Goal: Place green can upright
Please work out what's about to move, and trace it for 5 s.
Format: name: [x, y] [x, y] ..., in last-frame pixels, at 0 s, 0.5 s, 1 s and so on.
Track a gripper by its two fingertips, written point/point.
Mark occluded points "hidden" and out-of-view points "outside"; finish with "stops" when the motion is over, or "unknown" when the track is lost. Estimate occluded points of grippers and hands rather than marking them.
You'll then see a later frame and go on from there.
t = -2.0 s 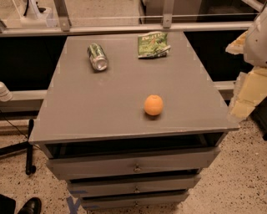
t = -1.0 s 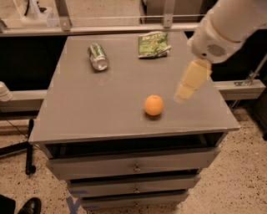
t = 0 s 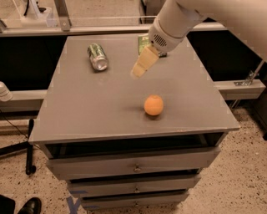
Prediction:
green can: [98, 57] [98, 57] [98, 57] [98, 57] [98, 57] [98, 57] [98, 57] [98, 57] [98, 57] [102, 54] [101, 48]
robot gripper: [133, 76]/[153, 32] [130, 74]/[151, 31] [122, 63]/[144, 24] [101, 46]/[133, 20] [83, 41]/[126, 28] [74, 46]/[117, 38] [73, 52]/[114, 45] [79, 58]/[117, 47] [83, 60]/[115, 48] [90, 58]/[109, 48] [90, 51]/[107, 41]

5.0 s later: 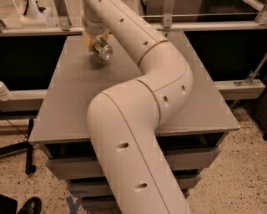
green can: [101, 48] [107, 34] [115, 17] [118, 8] [117, 14] [122, 20] [138, 27] [148, 35] [146, 35] [148, 39] [159, 46]
robot gripper: [90, 51]/[107, 41] [95, 34]/[113, 26] [101, 14]/[119, 10] [104, 3]/[121, 1] [101, 7]/[118, 3] [106, 13]/[121, 7] [126, 23]/[139, 16] [137, 32]/[149, 25] [134, 32]/[147, 25] [137, 37]/[150, 28] [150, 46]/[162, 35]

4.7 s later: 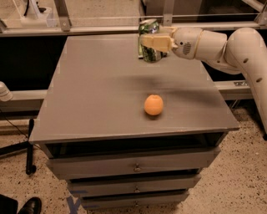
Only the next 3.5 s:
green can: [151, 41] [164, 48] [172, 56] [177, 62] [180, 65] [183, 67] stops
robot gripper: [141, 40]/[153, 31] [155, 49]/[166, 38] [164, 56]/[175, 45] [170, 61]/[181, 51] [174, 64]/[185, 54] [176, 67]/[188, 57] [187, 74]/[197, 53] [198, 81]/[204, 49]

